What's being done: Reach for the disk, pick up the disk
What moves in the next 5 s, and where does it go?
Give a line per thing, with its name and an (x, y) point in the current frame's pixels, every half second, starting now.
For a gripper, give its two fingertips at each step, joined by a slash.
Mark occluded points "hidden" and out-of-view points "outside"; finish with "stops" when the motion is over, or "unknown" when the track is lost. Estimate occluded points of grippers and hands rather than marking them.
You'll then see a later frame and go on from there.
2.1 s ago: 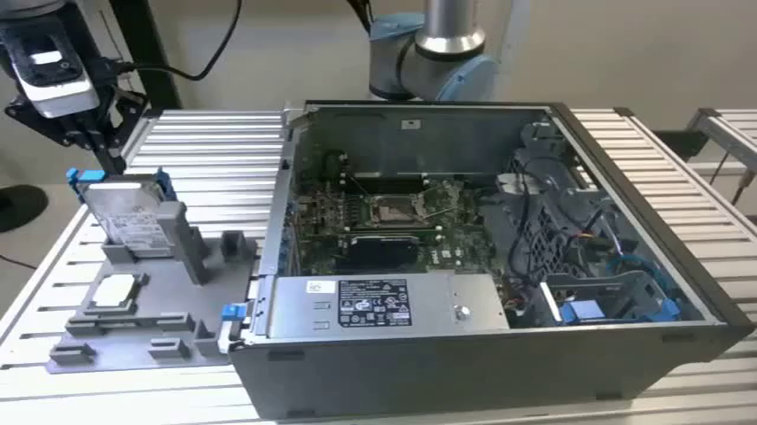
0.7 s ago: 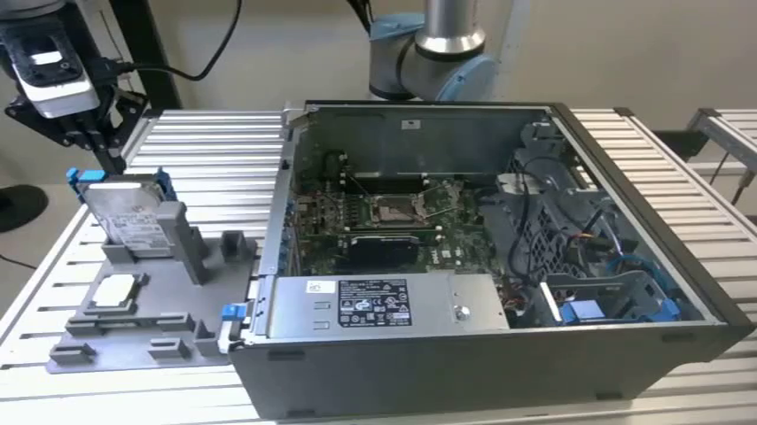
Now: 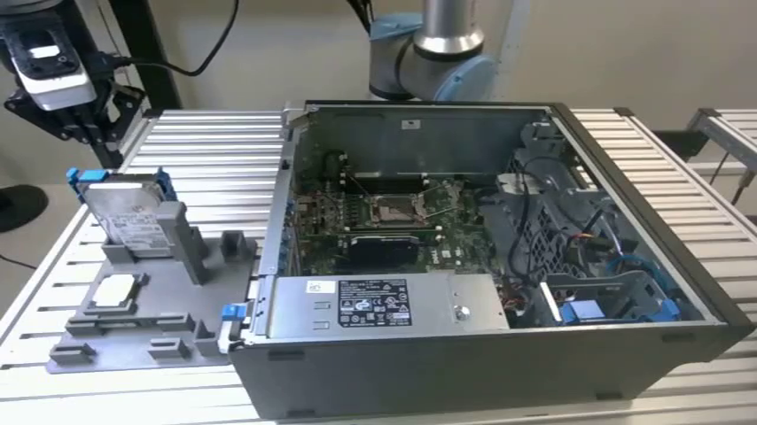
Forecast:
black two-finger gripper: (109, 169)/(118, 166) (98, 169)/(107, 166) (90, 168)/(99, 166) (86, 167)/(95, 165) (83, 167)/(93, 164) stops

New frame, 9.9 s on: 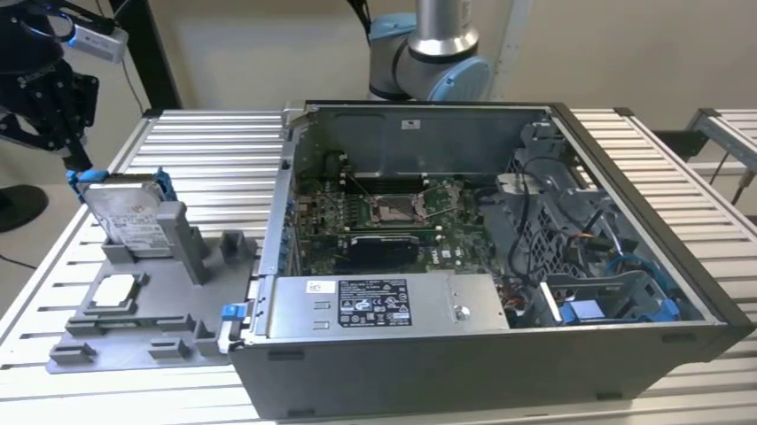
black two-finger gripper: (80, 171)/(88, 166) (81, 171)/(88, 166) (82, 171)/(89, 166) (83, 171)/(90, 166) (79, 173)/(91, 164) (76, 175)/(92, 162) (72, 177)/(93, 159) (67, 181)/(96, 153) (70, 184)/(98, 157) (74, 187)/(101, 161) (78, 193)/(104, 166)

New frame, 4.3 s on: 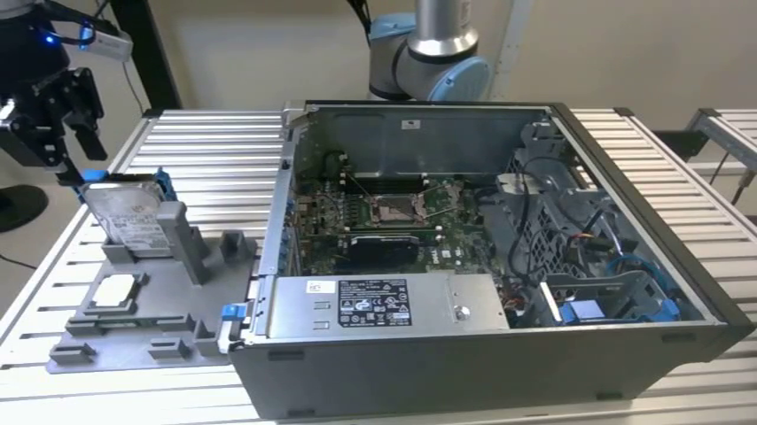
black two-finger gripper: (72, 185)/(99, 159) (77, 191)/(103, 164) (81, 196)/(106, 169) (85, 201)/(110, 174) (89, 206)/(113, 179) (92, 210)/(115, 183) (96, 213)/(117, 187) (99, 216)/(119, 191) (101, 219)/(121, 194) (104, 223)/(124, 198) (106, 225)/(126, 200)

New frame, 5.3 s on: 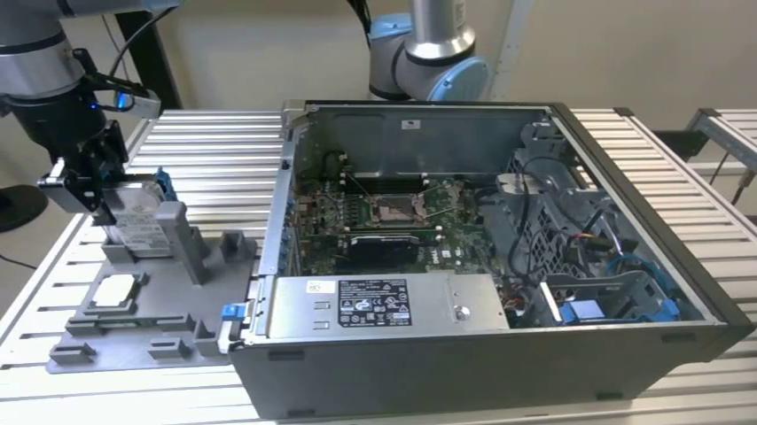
black two-finger gripper: (106, 226)/(127, 201) (108, 224)/(124, 204) (110, 222)/(121, 207) (111, 221)/(119, 210) (111, 221)/(119, 210) (111, 221)/(119, 210) (111, 220)/(119, 210) (109, 218)/(118, 207) (108, 216)/(116, 205) (106, 214)/(115, 203) (103, 209)/(111, 198)

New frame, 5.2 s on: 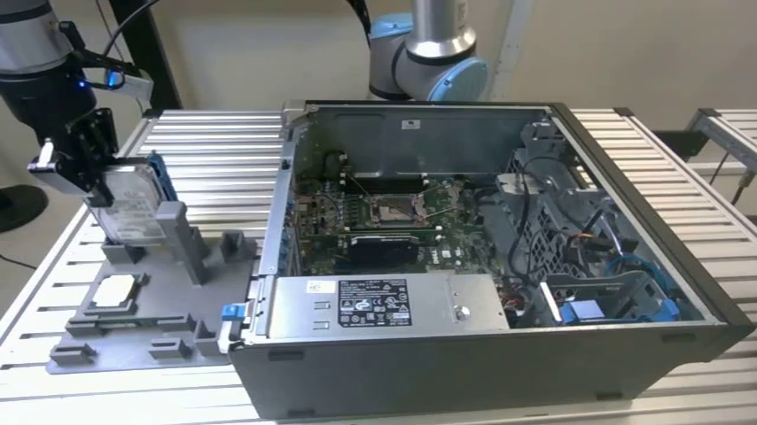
hard disk in blue caddy: (127, 199) (124, 194) (122, 189) (119, 184) (117, 177) (114, 171) (111, 164) (108, 157) (105, 150) (102, 142) (99, 134)
black two-finger gripper: (102, 207)/(110, 196) (98, 201)/(106, 190) (94, 195)/(103, 184) (90, 189)/(99, 178) (86, 181)/(95, 171) (81, 174)/(90, 163) (76, 166)/(85, 156) (71, 159)/(81, 148) (66, 151)/(76, 140) (61, 143)/(71, 132) (56, 135)/(66, 124)

